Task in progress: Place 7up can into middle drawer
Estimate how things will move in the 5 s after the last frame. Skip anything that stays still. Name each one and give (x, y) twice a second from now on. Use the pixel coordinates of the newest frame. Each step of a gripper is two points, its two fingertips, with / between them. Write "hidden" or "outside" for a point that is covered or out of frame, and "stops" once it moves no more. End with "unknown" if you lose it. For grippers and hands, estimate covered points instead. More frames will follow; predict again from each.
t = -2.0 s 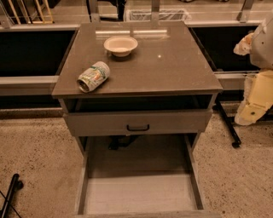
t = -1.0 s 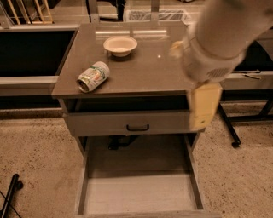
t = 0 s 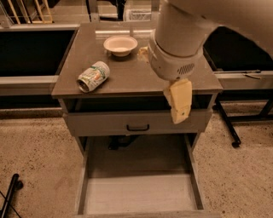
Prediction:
7up can: (93, 77) (93, 77) (93, 77) (90, 77) (83, 78) (79, 78) stops
robot gripper: (139, 57)/(176, 123) (120, 51)/(166, 98) (109, 60)/(157, 87) (99, 62)/(145, 84) (84, 62)/(130, 84) (78, 61)/(122, 85) (76, 59)/(118, 86) (71, 59)/(116, 86) (64, 65)/(114, 86) (60, 71)/(113, 86) (58, 72)/(112, 84)

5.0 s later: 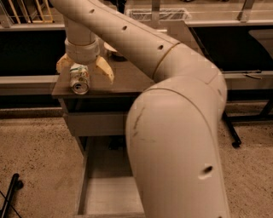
7up can: (79, 78) (79, 78) (79, 78) (87, 79) (103, 77) (109, 94) (116, 110) (119, 114) (125, 135) (132, 154) (139, 158)
robot gripper: (58, 72)/(112, 84) (58, 77)/(106, 81) (66, 79)/(96, 81) (75, 78)/(99, 81) (92, 73)/(116, 81) (102, 87)/(123, 99) (111, 101)/(129, 116) (117, 105)/(131, 123) (127, 128)/(134, 148) (136, 148)/(139, 169) (142, 152)/(145, 172)

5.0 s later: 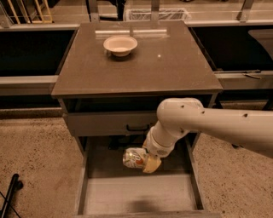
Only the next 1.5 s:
7up can: (139, 158) (152, 164) (157, 167) (157, 168)
robot gripper: (142, 152)/(145, 172) (156, 159)/(156, 176) (162, 163)/(159, 178) (163, 163)/(158, 179)

